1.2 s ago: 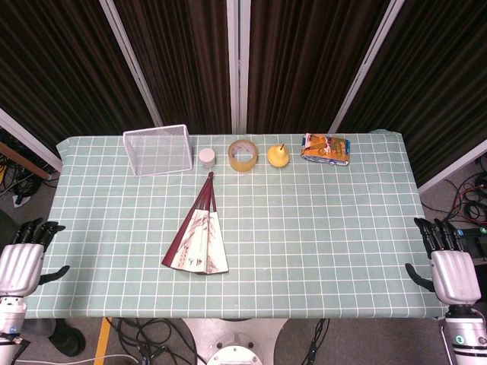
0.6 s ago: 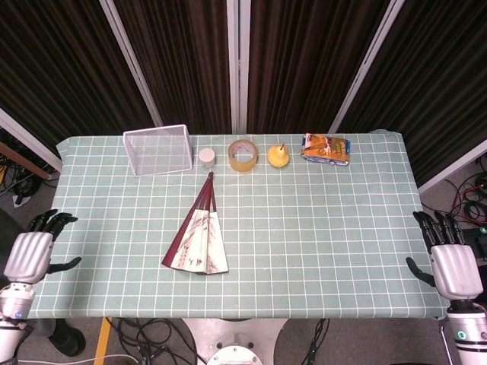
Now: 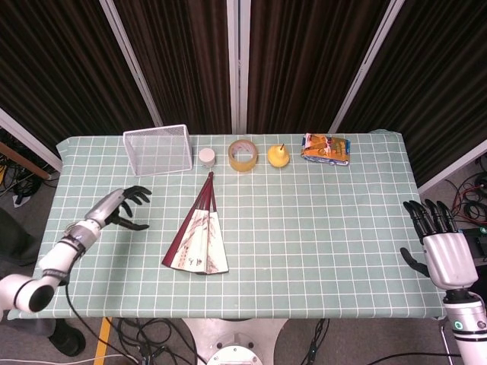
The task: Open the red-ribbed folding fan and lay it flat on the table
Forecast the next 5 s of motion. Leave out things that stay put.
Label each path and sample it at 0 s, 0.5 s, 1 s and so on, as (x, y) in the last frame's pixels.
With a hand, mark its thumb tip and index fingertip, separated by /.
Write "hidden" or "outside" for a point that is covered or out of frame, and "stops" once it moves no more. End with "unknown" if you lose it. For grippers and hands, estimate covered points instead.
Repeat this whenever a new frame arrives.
red-ribbed folding fan: (199, 236) (199, 236) (199, 236) (200, 237) (200, 239) (196, 240) (197, 234) (202, 226) (208, 218) (215, 222) (213, 223)
left robot hand: (148, 227)/(151, 193) (178, 217)/(177, 189) (189, 223)/(188, 198) (199, 229)/(197, 204) (200, 227)/(196, 208) (198, 221)/(194, 208) (201, 212)/(196, 201) (206, 209)/(201, 194) (211, 206)/(206, 189) (220, 214)/(217, 194) (218, 215)/(216, 195)
right robot hand: (402, 249)/(404, 203) (405, 250)/(409, 204) (408, 252)/(413, 207) (411, 253)/(417, 208) (411, 253)/(417, 208) (404, 254)/(407, 210) (363, 256)/(359, 222) (317, 246)/(311, 217) (272, 232)/(266, 206) (237, 239)/(236, 205) (231, 226)/(233, 207)

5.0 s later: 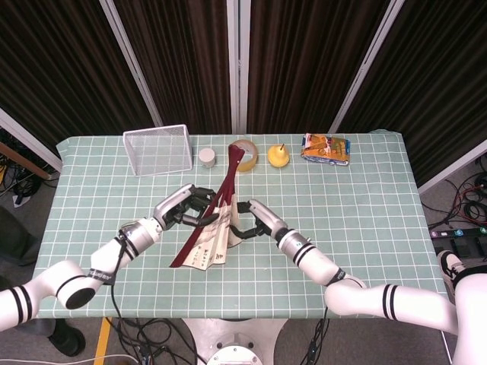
red-ribbed folding fan: (213, 223) (221, 215) (220, 215) (218, 210) (216, 201) (213, 187) (211, 178) (215, 186) (228, 196) (239, 206) (244, 218)
left robot hand: (218, 215)/(216, 195) (211, 214)/(204, 192) (201, 214)/(195, 194) (184, 212)/(181, 195) (167, 203)/(164, 191) (155, 195)/(152, 186) (156, 199)/(154, 190) (162, 214)/(161, 205) (165, 233)/(174, 202) (165, 235)/(178, 187) (155, 223)/(163, 174)
right robot hand: (231, 226)/(233, 207) (241, 216)/(242, 202) (252, 214)/(250, 202) (267, 207)/(264, 197) (277, 201)/(273, 192) (284, 196)/(279, 185) (290, 200)/(283, 186) (292, 213)/(283, 200) (293, 224)/(285, 212) (298, 238)/(291, 226) (309, 250)/(299, 226)

